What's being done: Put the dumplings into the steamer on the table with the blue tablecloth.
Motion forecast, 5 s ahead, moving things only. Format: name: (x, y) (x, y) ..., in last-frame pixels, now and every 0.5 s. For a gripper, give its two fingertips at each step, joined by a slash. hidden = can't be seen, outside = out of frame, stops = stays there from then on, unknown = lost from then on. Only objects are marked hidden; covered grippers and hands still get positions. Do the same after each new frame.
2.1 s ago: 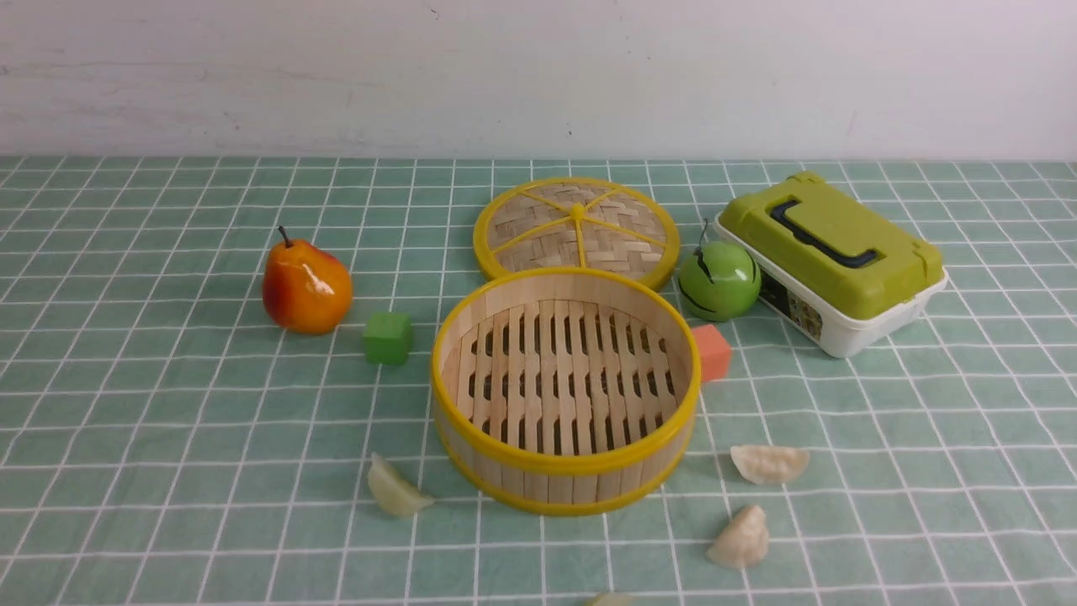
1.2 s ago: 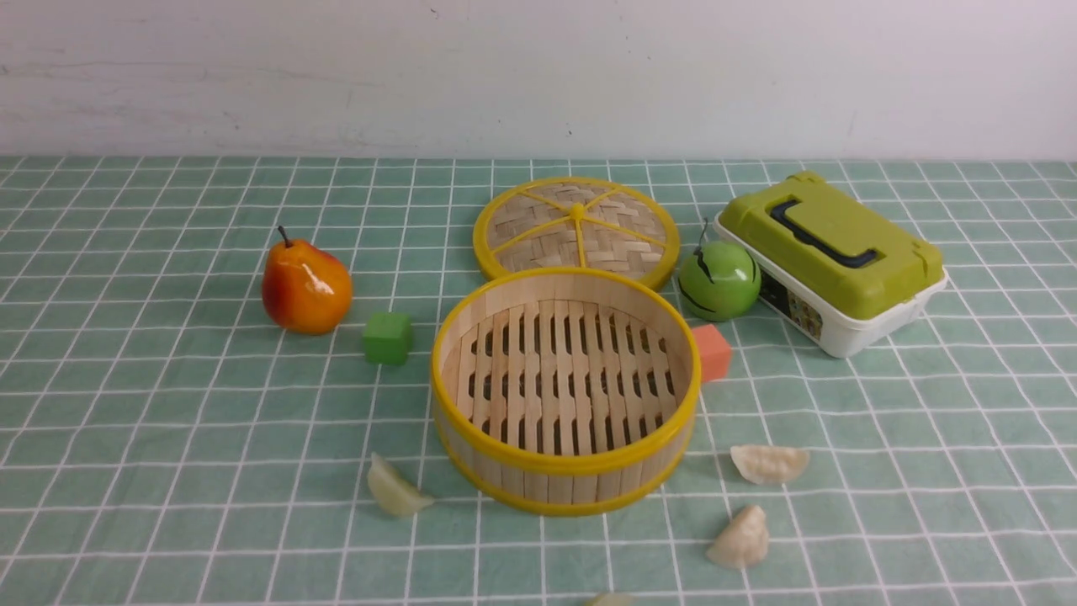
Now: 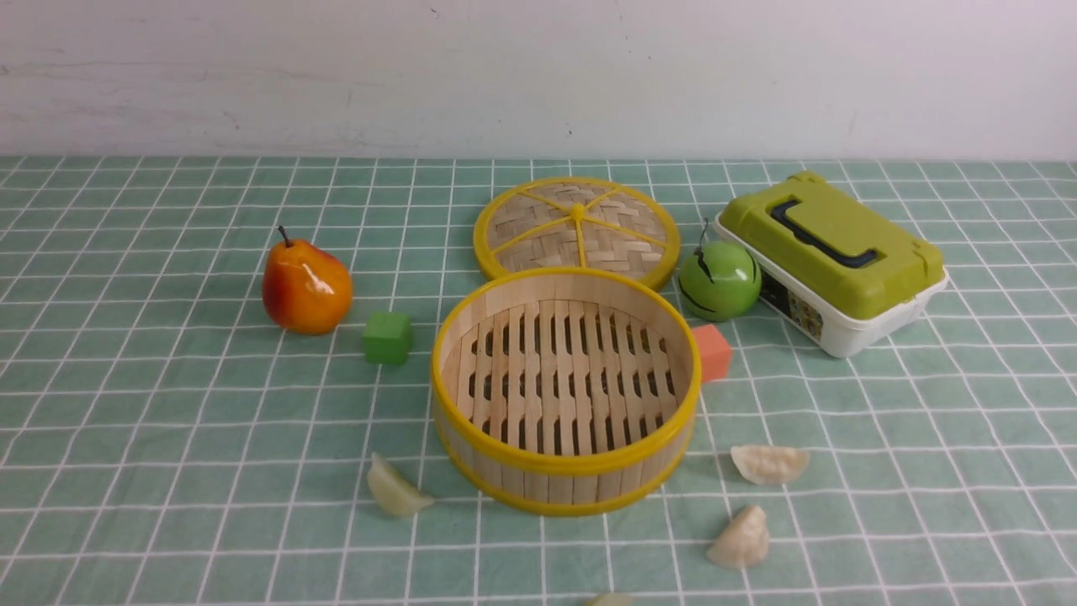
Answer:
pale green dumpling: (395, 490) (395, 490) (395, 490) (395, 490) (395, 490) (395, 490) (396, 492) (420, 464) (518, 327) (590, 346) (579, 338)
robot's left gripper: outside outside outside outside (114, 465)/(114, 465) (341, 499)/(345, 499) (385, 480)/(469, 462) (417, 476)/(447, 468) (558, 280)/(592, 278) (616, 334)/(645, 335) (603, 267)/(674, 275)
robot's right gripper: outside outside outside outside (969, 474)/(969, 474) (905, 501)/(905, 500) (903, 500)/(905, 499) (901, 497)/(903, 495) (896, 486)/(899, 483) (979, 464)/(983, 459) (990, 452)/(995, 446)

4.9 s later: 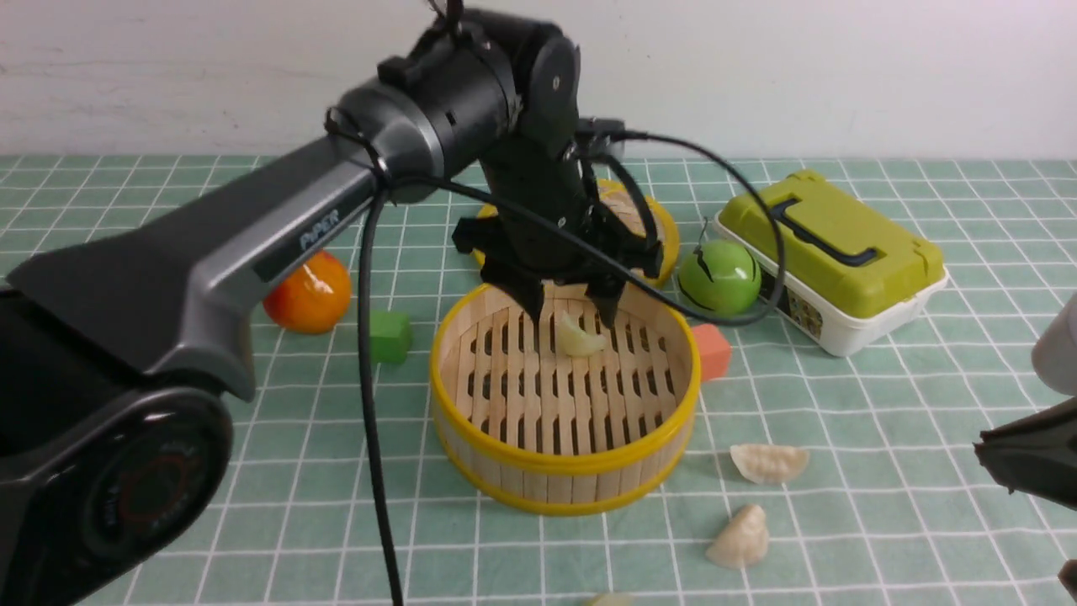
pale green dumpling: (612, 603) (612, 603) hidden (580, 508) (514, 350) (504, 361) (511, 359) stops
white dumpling: (769, 463) (769, 463) (769, 463) (769, 463) (769, 463) (769, 463) (769, 463) hidden (752, 417) (592, 376) hidden
robot's left gripper: (584, 299)/(651, 305) (628, 467)/(699, 507) outside (635, 478)/(665, 493) (538, 342)/(564, 343) (497, 316)/(552, 319) (392, 231)/(392, 231) (273, 551)/(274, 552) (277, 598)/(277, 598) (269, 588)/(269, 588) (205, 579)/(206, 579)
robot's right gripper: (984, 458)/(989, 452) (1074, 425)/outside outside outside (1001, 459)/(1014, 446) (907, 448)/(920, 436) (820, 408)/(832, 400) (740, 465)/(773, 416) (766, 465)/(778, 447) (620, 352)/(634, 337) (557, 414)/(587, 391)

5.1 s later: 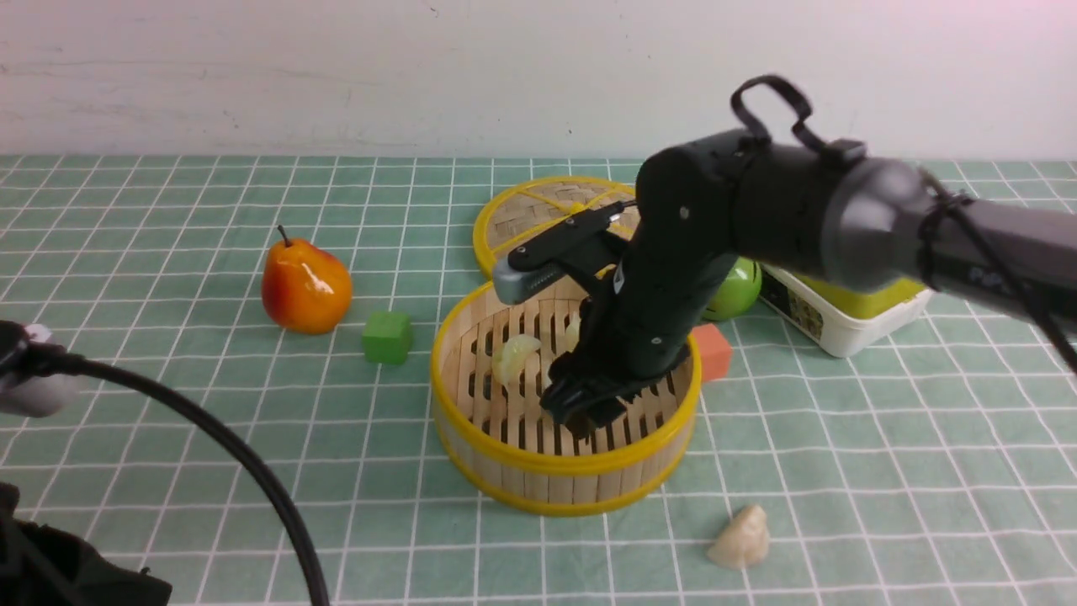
white dumpling: (740, 539) (740, 539) (740, 539) (734, 517) (727, 489) (706, 455) (666, 410) (640, 380) stops
robot's left gripper: (192, 576)/(193, 576) (179, 563)/(181, 563) (174, 571)/(179, 573) (170, 569)/(176, 571) (166, 567)/(173, 569) (164, 566)/(174, 569) (56, 561)/(68, 565) outside outside stops
robot's right gripper: (566, 426)/(607, 394) (706, 517)/(758, 471) (711, 507)/(776, 500) (693, 532)/(755, 535) (722, 560)/(755, 555) (622, 383)/(651, 371) (614, 377)/(647, 362) (600, 238)/(654, 222) (778, 267)/(778, 267) (866, 347)/(866, 347) (1012, 294)/(1012, 294)

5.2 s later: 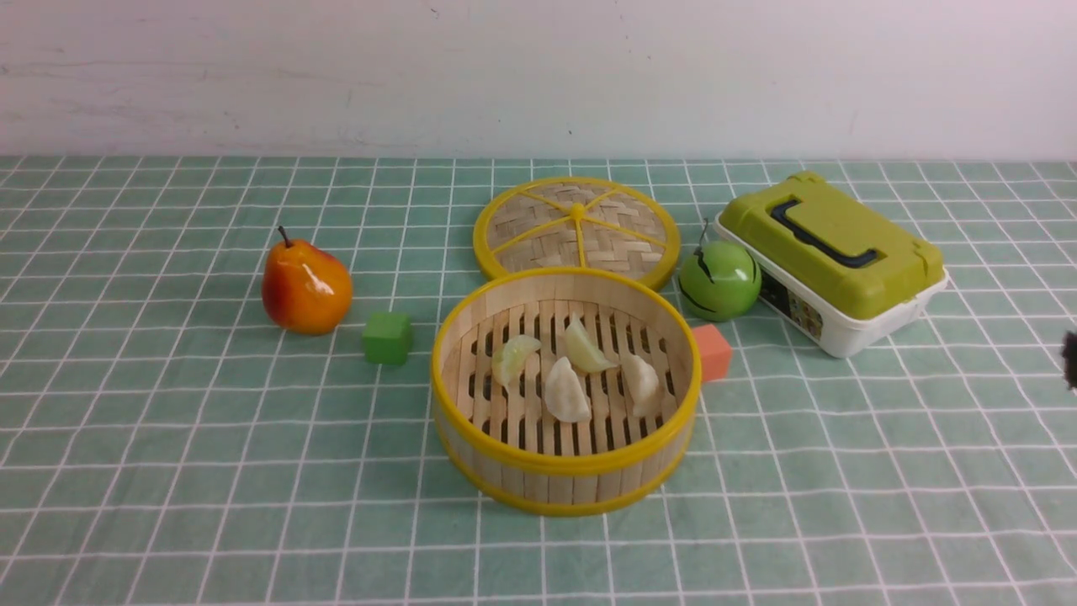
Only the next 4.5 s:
robot's left gripper: outside outside outside outside outside outside/(19, 556) outside outside stops
robot's right gripper: (1067, 344)/(1067, 344) outside outside outside outside stops

